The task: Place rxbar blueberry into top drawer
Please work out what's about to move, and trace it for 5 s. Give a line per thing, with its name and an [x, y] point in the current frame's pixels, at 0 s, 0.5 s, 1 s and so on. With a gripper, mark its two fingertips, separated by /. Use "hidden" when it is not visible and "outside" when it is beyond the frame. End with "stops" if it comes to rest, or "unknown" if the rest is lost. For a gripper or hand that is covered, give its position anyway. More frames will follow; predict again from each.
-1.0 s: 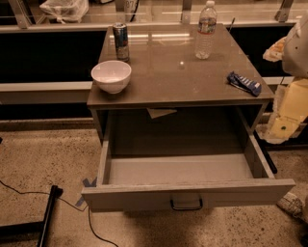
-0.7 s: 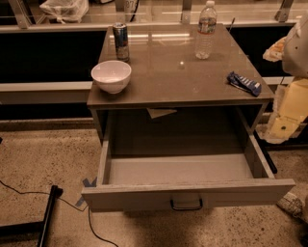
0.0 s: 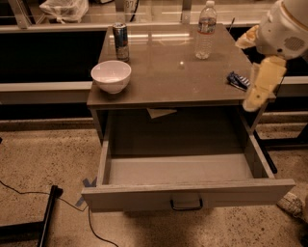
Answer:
blue rxbar snack bar: [244, 84] [244, 84] [244, 84] [244, 84] [244, 84] [244, 84] [244, 83] [245, 82] [245, 81] [240, 77] [234, 74]
robot gripper: [249, 108]/[248, 97] [238, 88]/[239, 78] [238, 84]/[240, 75] [241, 84]/[242, 76] [246, 87]/[248, 80] [239, 85]/[244, 78] [237, 83]/[241, 76] [236, 81]/[240, 74] [236, 79]/[239, 73] [231, 76]/[234, 68] [225, 73]/[230, 64]

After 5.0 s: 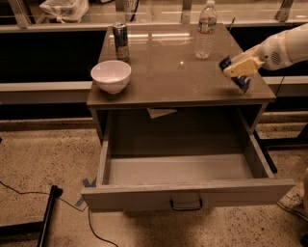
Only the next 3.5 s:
blue rxbar snack bar: [234, 74] [231, 91] [226, 117] [222, 128] [218, 138] [212, 145] [207, 148] [205, 149]
robot gripper: [225, 73]/[230, 64] [222, 90]/[226, 79] [216, 116]/[221, 105] [212, 129]/[216, 116] [209, 141]/[211, 126] [204, 148]/[204, 133] [202, 150]/[201, 135] [201, 151]/[200, 135]

